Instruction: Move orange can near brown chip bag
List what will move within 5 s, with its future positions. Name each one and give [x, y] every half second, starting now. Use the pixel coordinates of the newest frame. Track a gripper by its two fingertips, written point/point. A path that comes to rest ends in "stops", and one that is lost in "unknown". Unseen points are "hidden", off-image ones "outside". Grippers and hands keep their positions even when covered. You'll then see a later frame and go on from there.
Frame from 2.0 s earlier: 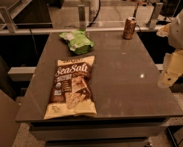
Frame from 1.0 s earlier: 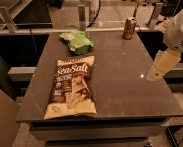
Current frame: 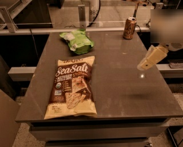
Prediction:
robot gripper: [139, 68]/[152, 26] [135, 66]/[150, 25] [131, 62]/[150, 24] [131, 59]/[153, 25] [130, 57]/[154, 26] [128, 56]/[154, 27] [125, 51]/[155, 28] [124, 47]/[155, 28] [125, 43]/[156, 28] [126, 41]/[155, 29] [126, 40]/[153, 28]

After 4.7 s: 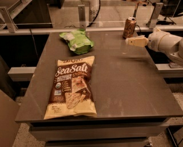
robot gripper: [126, 41]/[155, 29] [126, 40]/[152, 28] [126, 39]/[150, 26] [125, 37]/[147, 25] [121, 35]/[144, 25] [119, 33]/[140, 23] [118, 31]/[139, 22] [118, 30]/[138, 22] [118, 28]/[132, 21] [120, 25]/[129, 20] [121, 23]/[128, 19]

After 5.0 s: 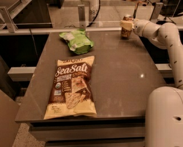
orange can: [127, 26] [123, 19] [119, 17] [115, 17] [110, 18] [103, 25] [97, 35] [91, 44] [88, 50] [88, 54] [86, 53]
brown chip bag: [72, 88] [72, 88] [72, 88] [72, 88] [72, 88] [72, 88] [72, 88] [72, 89] [71, 89] [70, 90] [68, 91]
robot gripper: [121, 23]/[128, 19] [116, 16]/[124, 12] [112, 14]/[120, 9] [107, 15]/[115, 9] [103, 16]/[111, 9] [95, 24]/[103, 15] [89, 34]/[96, 24] [83, 44]/[90, 33] [81, 50]/[88, 39] [80, 56]/[87, 44] [83, 62]/[86, 44]

